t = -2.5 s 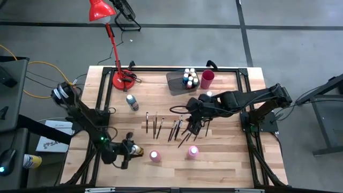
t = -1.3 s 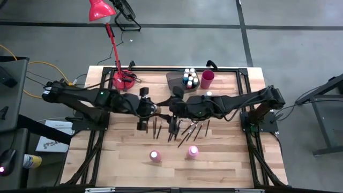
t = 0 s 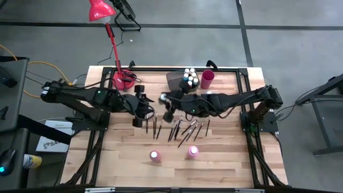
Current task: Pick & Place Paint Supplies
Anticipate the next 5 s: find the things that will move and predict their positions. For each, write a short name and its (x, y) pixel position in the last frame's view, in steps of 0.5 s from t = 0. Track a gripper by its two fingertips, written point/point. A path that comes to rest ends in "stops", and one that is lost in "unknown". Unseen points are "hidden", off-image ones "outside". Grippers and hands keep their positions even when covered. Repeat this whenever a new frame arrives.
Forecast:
small yellow paint bottle: (165, 100) hidden hidden hidden hidden hidden hidden (185, 86) stops
robot's left gripper: (154, 101)/(153, 109) (141, 89)/(142, 97) (141, 88)/(141, 96) (141, 89)/(141, 96) (141, 89)/(141, 97) (141, 89)/(141, 97) (141, 89)/(141, 97) (141, 90)/(141, 97) (143, 95)/(143, 103) (140, 98)/(140, 106) (140, 97)/(139, 106)
robot's right gripper: (160, 98)/(162, 94) (173, 72)/(177, 70) (178, 73)/(182, 72) (179, 78)/(182, 77) (182, 81)/(186, 80) (182, 82)/(186, 81) (181, 83)/(186, 82) (188, 83)/(194, 82) (208, 95)/(214, 93) (208, 98)/(214, 95) (205, 99)/(211, 96)

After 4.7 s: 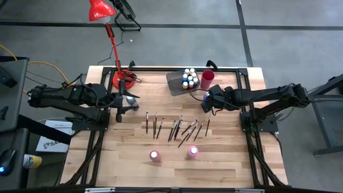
blue paint bottle: (206, 100) (205, 99) (204, 100) (203, 100) (202, 100) (200, 100) (191, 89) (181, 75) stops
robot's right gripper: (207, 98)/(213, 95) (205, 99)/(209, 96) (204, 100)/(208, 97) (201, 97)/(207, 93) (200, 97)/(206, 93) (202, 96)/(205, 94) (193, 85)/(196, 83) (180, 67)/(183, 64) (176, 70)/(179, 68) (179, 69)/(182, 68) (179, 69)/(182, 67)

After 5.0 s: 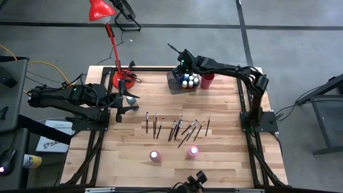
robot's right gripper: (179, 69)/(182, 67) (178, 70)/(181, 68) (176, 70)/(182, 67) (186, 75)/(193, 71) (205, 109)/(209, 103) (201, 141)/(201, 132) (195, 153)/(195, 143) (194, 158)/(194, 148) (190, 159)/(189, 149) (189, 156)/(189, 146) (187, 157)/(188, 147)

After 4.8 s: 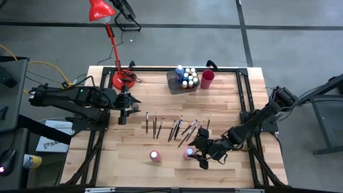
pink paint bottle: (189, 153) (188, 153) (185, 128) (181, 103) (177, 78) (176, 81) (178, 84) (180, 85) stops
robot's right gripper: (188, 156)/(188, 146) (186, 155)/(186, 149) (177, 141)/(178, 136) (171, 99)/(173, 95) (175, 74)/(178, 71) (173, 74)/(176, 71) (176, 75)/(179, 73) (177, 77)/(181, 75) (178, 79)/(182, 77) (177, 81)/(181, 77) (176, 83)/(182, 78)

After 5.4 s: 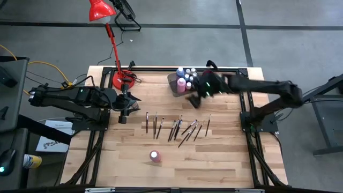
dark red paint bottle: (155, 157) (155, 157) (155, 157) (155, 157) (155, 157) (155, 157) (155, 157) (155, 157) (155, 156) (158, 154) (163, 134)
robot's left gripper: (141, 100)/(141, 108) (142, 101)/(141, 109) (144, 108)/(143, 115) (148, 129)/(144, 136) (153, 144)/(148, 151) (156, 148)/(150, 156) (159, 153)/(152, 162) (160, 152)/(152, 161) (159, 154)/(154, 160) (159, 155)/(156, 159) (169, 134)/(167, 139)
robot's right gripper: (185, 99)/(189, 91) (199, 115)/(200, 108) (213, 113)/(213, 107) (217, 111)/(217, 105) stops

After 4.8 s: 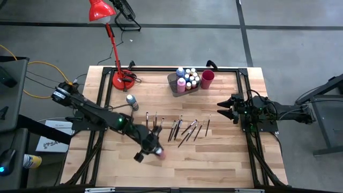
dark red paint bottle: (160, 153) (168, 105) (170, 73) (171, 76) (172, 78) stops
robot's left gripper: (164, 150)/(161, 154) (173, 103)/(173, 107) (171, 66)/(172, 71) (175, 71)/(175, 75) (176, 72)/(176, 76) (174, 70)/(175, 74) (173, 68)/(174, 75) (170, 61)/(171, 69) (165, 55)/(166, 64) (150, 78)/(148, 87) (133, 85)/(135, 93)

